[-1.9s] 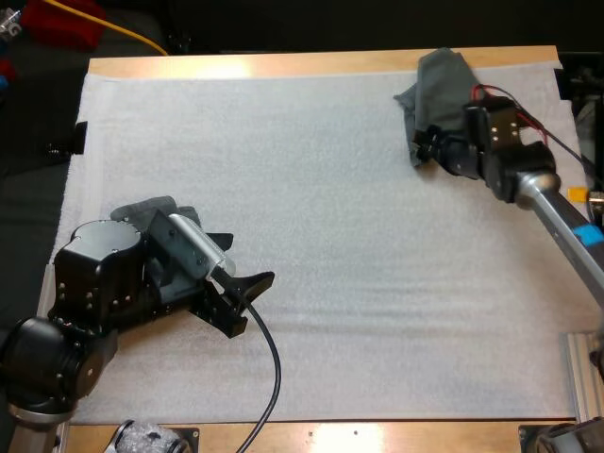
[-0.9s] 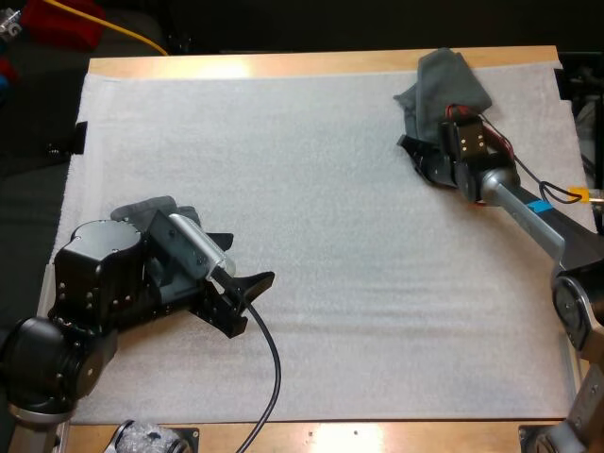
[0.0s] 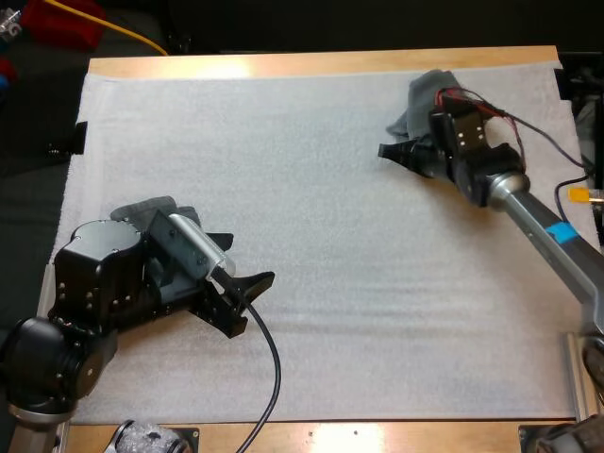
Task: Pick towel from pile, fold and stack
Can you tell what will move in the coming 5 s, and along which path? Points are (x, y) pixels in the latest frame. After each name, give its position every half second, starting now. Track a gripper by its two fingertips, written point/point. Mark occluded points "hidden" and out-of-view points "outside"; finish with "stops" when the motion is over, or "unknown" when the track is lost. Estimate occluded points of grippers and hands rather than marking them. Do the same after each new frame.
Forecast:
dark gray towel: (432, 119) (396, 161) (366, 190) (337, 218) (329, 232) (336, 239) (342, 246) (348, 253) stops
robot's left gripper: (236, 246)/(273, 275) (236, 246)/(273, 275) (236, 246)/(273, 275) (236, 246)/(273, 275) (237, 263)/(273, 290) (247, 291)/(280, 314) (251, 290)/(283, 313) (266, 308)/(297, 311) (285, 303)/(315, 295) (299, 291)/(326, 282) (311, 287)/(336, 276)
robot's right gripper: (415, 143)/(417, 142) (368, 150)/(370, 149) (307, 136)/(309, 134) (365, 195)/(367, 194) (410, 245)/(412, 244) (445, 260)/(447, 259) (458, 274)/(460, 273) stops

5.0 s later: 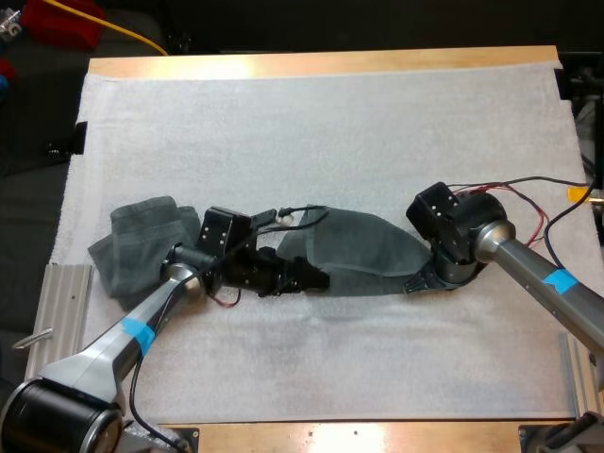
dark gray towel: (349, 255) (349, 255) (349, 255) (344, 253) (345, 260) (343, 269) (347, 265) (356, 270) (354, 291) (354, 289) (346, 278)
robot's left gripper: (311, 287)/(336, 276) (319, 286)/(343, 275) (328, 283)/(331, 282) (326, 280)/(327, 280) (328, 257)/(329, 257) (305, 279)/(306, 279) (300, 294)/(301, 295) (308, 284)/(309, 285) (302, 281)/(303, 281) (288, 286)/(289, 286) (251, 292)/(253, 292)
robot's right gripper: (454, 274)/(455, 273) (453, 273)/(455, 272) (453, 273)/(455, 272) (446, 268)/(448, 266) (431, 262)/(433, 261) (396, 248)/(397, 248) (374, 223)/(375, 223) (419, 220)/(420, 219) (446, 280)/(447, 280) (418, 271)/(419, 270) (451, 247)/(452, 247)

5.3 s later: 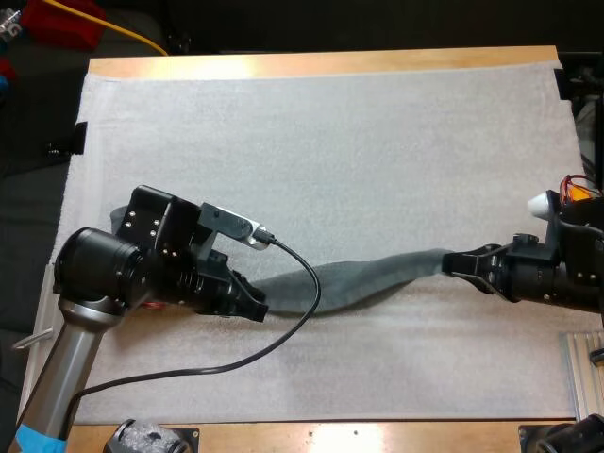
dark gray towel: (345, 285) (354, 291) (371, 324) (378, 355) (370, 357) (355, 337) (340, 318) (330, 304) (328, 299) (325, 294) (322, 287)
robot's left gripper: (264, 295)/(265, 295) (262, 290)/(264, 291) (278, 339)/(279, 340) (284, 377)/(286, 378) (279, 355)/(280, 356) (277, 298)/(278, 298) (276, 266)/(278, 266) (272, 239)/(273, 239) (264, 232)/(265, 231) (255, 220)/(269, 193) (246, 211)/(258, 187)
robot's right gripper: (449, 255)/(450, 254) (455, 264)/(457, 264) (471, 321)/(472, 320) (487, 358)/(489, 358) (454, 343)/(456, 342) (431, 294)/(433, 293) (413, 253)/(414, 253) (403, 224)/(404, 225) (390, 218)/(391, 219) (380, 179)/(400, 191) (382, 180)/(405, 190)

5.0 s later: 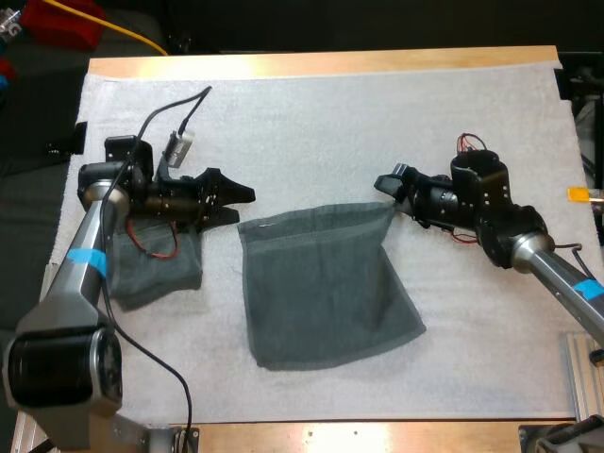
robot's left gripper: (246, 211)/(258, 187) (217, 230)/(241, 215) (218, 255)/(249, 250) (223, 309)/(258, 313) (227, 332)/(259, 338) (234, 335)/(264, 342) stops
robot's right gripper: (382, 180)/(405, 190) (399, 217)/(426, 218) (425, 270)/(456, 264) (447, 302)/(479, 293) (444, 317)/(475, 309) (433, 318)/(459, 319) (425, 319)/(447, 325) (417, 317)/(438, 325) (412, 318)/(432, 326) (418, 322)/(429, 327) (425, 324)/(427, 324)

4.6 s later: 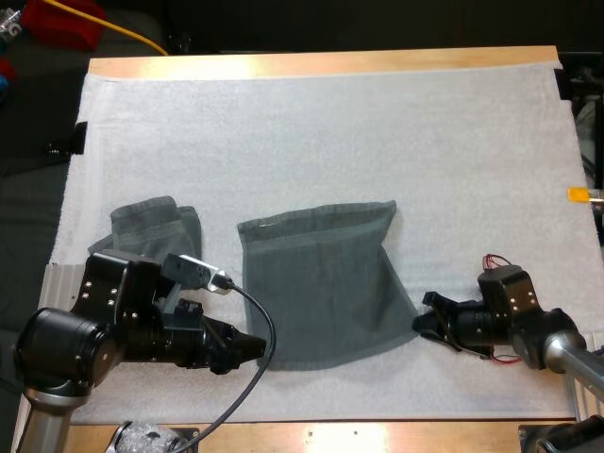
dark gray towel: (322, 287) (322, 287) (333, 292) (338, 294) stops
robot's left gripper: (235, 335)/(265, 342) (235, 335)/(265, 342) (235, 335)/(265, 342) (239, 347)/(272, 353) (261, 367)/(289, 363) (267, 364)/(296, 351) (270, 367)/(299, 351) (274, 363)/(302, 348) (290, 369)/(320, 356) (293, 375)/(311, 367) (289, 386)/(289, 386)
robot's right gripper: (418, 322)/(429, 326) (426, 323)/(427, 324) (449, 334)/(451, 334) (462, 339)/(463, 339) (462, 339)/(463, 339) (462, 339)/(463, 339) (462, 339)/(463, 339) (462, 339)/(463, 339) (461, 339)/(463, 339) (461, 339)/(463, 340) (451, 340)/(452, 340)

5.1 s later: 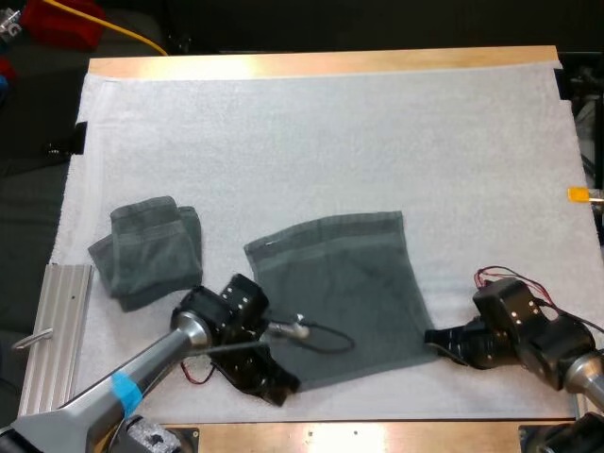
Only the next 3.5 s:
dark gray towel: (341, 299) (337, 294) (335, 285) (335, 276) (332, 268) (330, 264) stops
robot's left gripper: (288, 398)/(288, 398) (298, 359)/(298, 359) (288, 307)/(288, 307) (278, 269)/(278, 269) (272, 258)/(273, 258) (266, 265)/(267, 265) (263, 265)/(282, 249) (252, 249)/(274, 238)
robot's right gripper: (447, 344)/(448, 344) (429, 316)/(430, 316) (406, 285)/(407, 285) (408, 242)/(409, 242) (410, 224)/(411, 224) (415, 216)/(416, 217) (402, 209)/(423, 221) (390, 210)/(423, 216)

